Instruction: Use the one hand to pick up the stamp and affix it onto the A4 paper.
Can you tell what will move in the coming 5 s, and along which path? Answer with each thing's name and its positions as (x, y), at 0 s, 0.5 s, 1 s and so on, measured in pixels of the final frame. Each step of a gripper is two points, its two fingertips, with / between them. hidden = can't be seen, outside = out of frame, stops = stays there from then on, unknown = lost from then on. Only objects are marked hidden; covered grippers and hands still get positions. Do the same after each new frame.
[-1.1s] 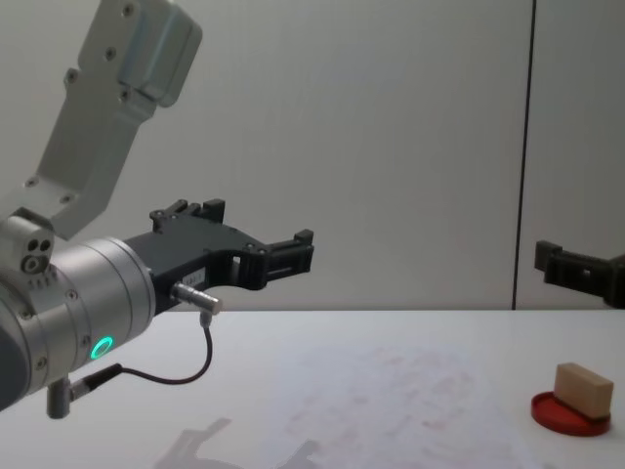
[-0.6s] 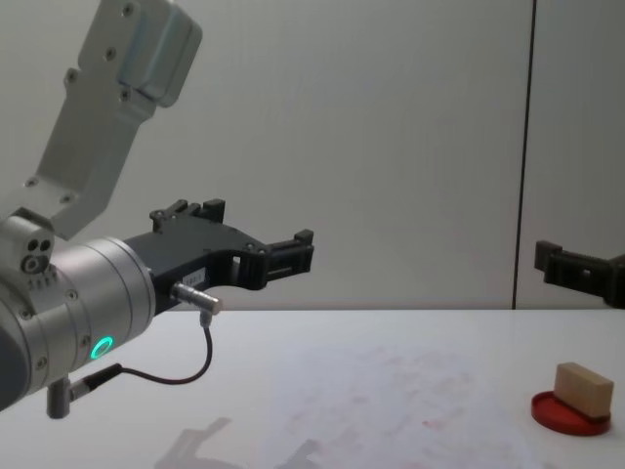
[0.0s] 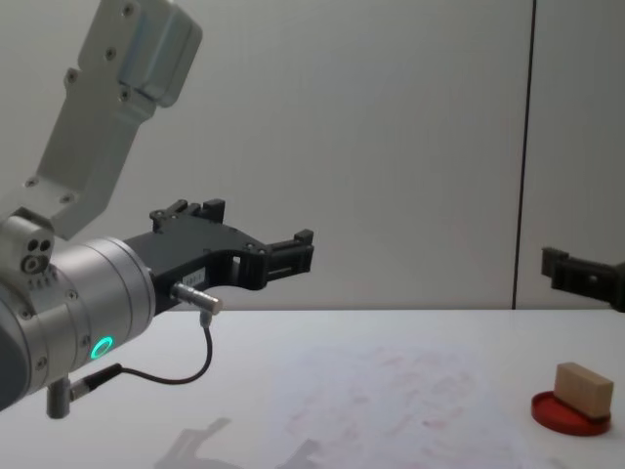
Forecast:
wooden block stamp: (583, 393) (583, 393) (583, 393) (583, 393) (583, 393) (583, 393) (563, 378) (531, 353) (497, 341) (469, 375) (466, 399)
right gripper: (551, 261)/(623, 243) (556, 297)/(623, 281) (562, 334)/(623, 318) (567, 370)/(623, 356) (563, 388)/(623, 376) (571, 395)/(619, 388) (560, 382)/(595, 376) (532, 356)/(564, 352) (500, 344)/(531, 339) (471, 379)/(501, 372) (468, 403)/(496, 395)

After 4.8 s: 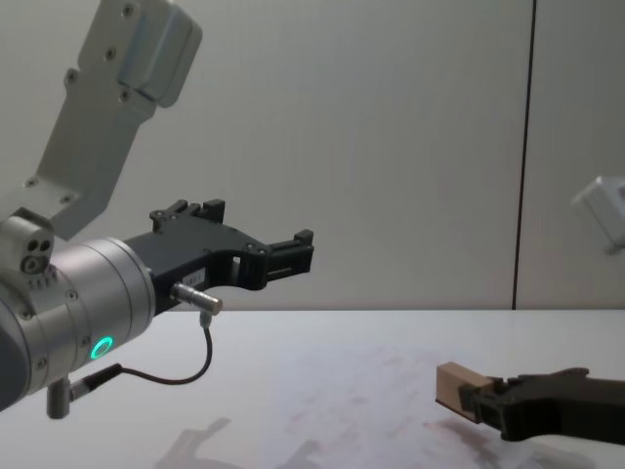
wooden block stamp: (465, 393) (468, 409) (469, 414) (487, 391) (509, 360) (531, 329) (558, 347) (577, 373) (578, 387) stops
right gripper: (467, 397)/(495, 389) (470, 412)/(498, 404) (471, 419)/(500, 410) (489, 396)/(518, 388) (512, 365)/(541, 359) (534, 334)/(564, 329) (560, 353)/(590, 347) (579, 380)/(608, 373) (574, 392)/(609, 383) (563, 398)/(617, 380) (559, 346)/(623, 330)

